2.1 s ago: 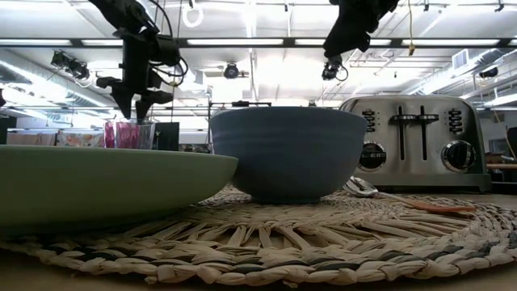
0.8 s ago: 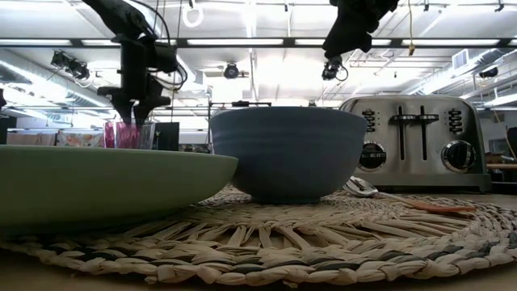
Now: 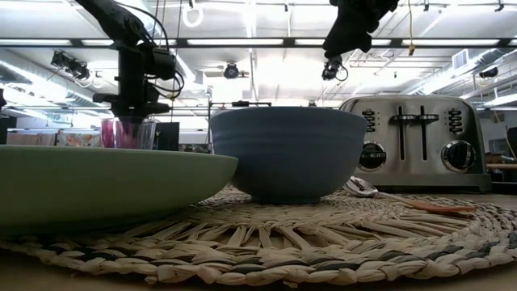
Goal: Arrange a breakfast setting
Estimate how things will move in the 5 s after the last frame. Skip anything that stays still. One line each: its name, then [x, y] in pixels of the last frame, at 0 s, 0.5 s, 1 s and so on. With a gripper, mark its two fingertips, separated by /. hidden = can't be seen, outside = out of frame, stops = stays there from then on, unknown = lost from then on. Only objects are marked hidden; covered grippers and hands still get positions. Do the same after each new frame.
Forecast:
pink translucent cup: [120, 148] [128, 132] [136, 117] [173, 82] [216, 47] [249, 24] [258, 19] [265, 17] stops
robot's left gripper: [129, 136]/[134, 137] [136, 129]/[137, 130] [147, 103]/[148, 103] [184, 55]/[185, 55] [222, 13]/[222, 12] outside outside outside outside outside outside
robot's right gripper: [322, 50]/[324, 58] [322, 50]/[324, 58] [322, 51]/[324, 58] [324, 38]/[324, 43] [356, 11]/[347, 29] [300, 9]/[295, 33] [263, 3]/[262, 31] [267, 13]/[264, 47] [269, 17]/[263, 49] stops

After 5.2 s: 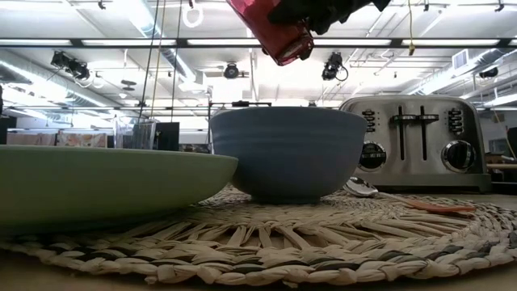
pink translucent cup: [268, 17] [289, 6] [337, 8] [365, 48] [393, 87] [397, 98] [400, 110] [397, 121] [390, 132] [384, 139] [384, 139]
robot's left gripper: outside outside outside outside [253, 32]/[264, 12] [254, 33]/[265, 13] [252, 31]/[263, 12] [249, 27]/[260, 8] stops
robot's right gripper: [267, 19]/[262, 49] outside/[274, 24] outside/[313, 21] [364, 71]/[361, 97] [383, 113]/[380, 129] [371, 91]/[374, 111] [372, 130]/[391, 142] [361, 157]/[390, 165] [356, 167]/[386, 174] [352, 169]/[383, 175] [353, 163]/[386, 167]

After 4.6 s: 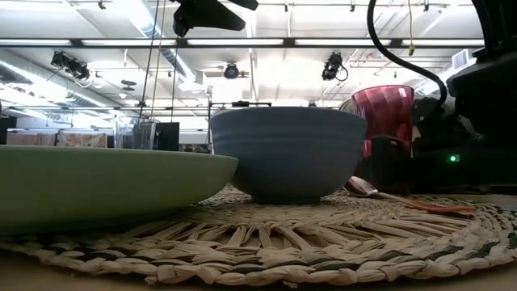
round woven placemat: [267, 231] [267, 231] [267, 231] [263, 233] [262, 234] [261, 234] [260, 234] [257, 235] stops
robot's left gripper: [247, 27]/[257, 7] [247, 26]/[257, 6] [247, 25]/[256, 5] [246, 24]/[256, 3] [246, 25]/[255, 3] [246, 25]/[255, 3] [245, 25]/[256, 3] [245, 25]/[255, 3] [244, 28]/[254, 7] [244, 28]/[254, 7] [248, 39]/[257, 20]
robot's right gripper: [352, 168]/[384, 175] [356, 161]/[390, 165] [361, 160]/[392, 165] [354, 163]/[385, 169] [363, 145]/[390, 154] [360, 156]/[386, 165] [356, 161]/[379, 170] [354, 176]/[375, 183] [363, 183]/[381, 190] [397, 191]/[406, 198] [515, 151]/[480, 159]

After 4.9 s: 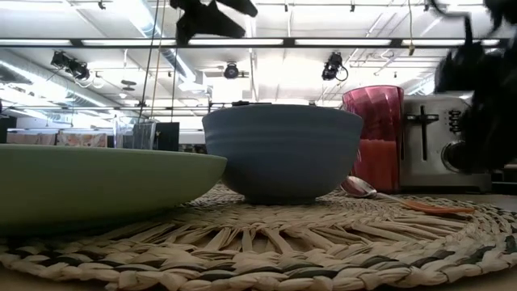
robot's left gripper: [247, 34]/[256, 13] [243, 45]/[251, 31] [211, 27]/[218, 10] [193, 29]/[200, 13] [200, 35]/[208, 22] [204, 32]/[212, 20] [207, 30]/[214, 16] stops
robot's right gripper: [480, 176]/[461, 178] outside/[479, 13] outside/[301, 25] [256, 111]/[279, 116] [267, 145]/[287, 145] [276, 143]/[293, 143] [264, 139]/[280, 140] [273, 156]/[289, 154] [273, 160]/[288, 161] [264, 158]/[282, 161] [263, 145]/[289, 146]

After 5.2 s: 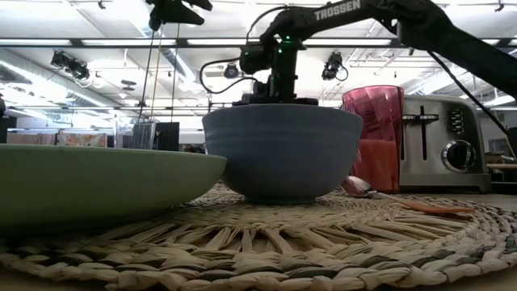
red-yellow apple: hidden hidden hidden hidden hidden hidden hidden [227, 75] [197, 78] [167, 81] [174, 99]
robot's left gripper: [206, 22]/[213, 8] [193, 6]/outside [191, 12]/outside [191, 13]/outside [191, 12]/outside [191, 12]/outside [189, 5]/outside outside outside outside [134, 33]/[127, 5]
robot's right gripper: [265, 136]/[290, 137] [252, 135]/[279, 140] [258, 147]/[285, 149] [258, 166]/[285, 167] [261, 171]/[288, 172] [260, 167]/[284, 169] [246, 132]/[268, 139] [214, 58]/[232, 74] [160, 0]/[184, 25] [145, 48]/[175, 69] [156, 71]/[189, 86]

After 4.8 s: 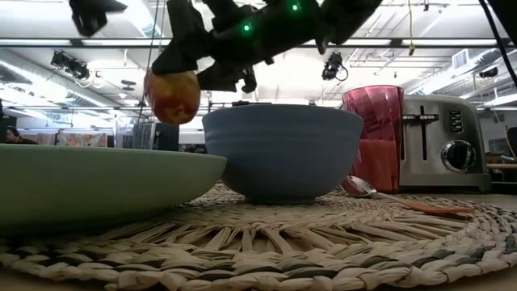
red-yellow apple: [172, 93] [177, 106] [176, 110] [167, 100] [161, 76] [158, 59] [159, 61] [160, 53] [160, 53] [162, 73] [172, 96]
robot's left gripper: [131, 6]/outside [131, 60]/[124, 35] [128, 121]/[118, 103] [143, 125]/[122, 116] [161, 93]/[145, 76] [167, 85]/[151, 65] [167, 83]/[152, 63] [169, 78]/[155, 54] [169, 74]/[153, 49] [165, 99]/[150, 77] [160, 117]/[145, 102]
robot's right gripper: [156, 66]/[186, 82] [162, 71]/[194, 85] [165, 95]/[192, 104] [151, 78]/[175, 87] [141, 42]/[166, 56] [141, 34]/[166, 51] [141, 36]/[166, 52] [142, 33]/[167, 49] [141, 27]/[166, 44] [144, 50]/[169, 62] [148, 72]/[171, 81]

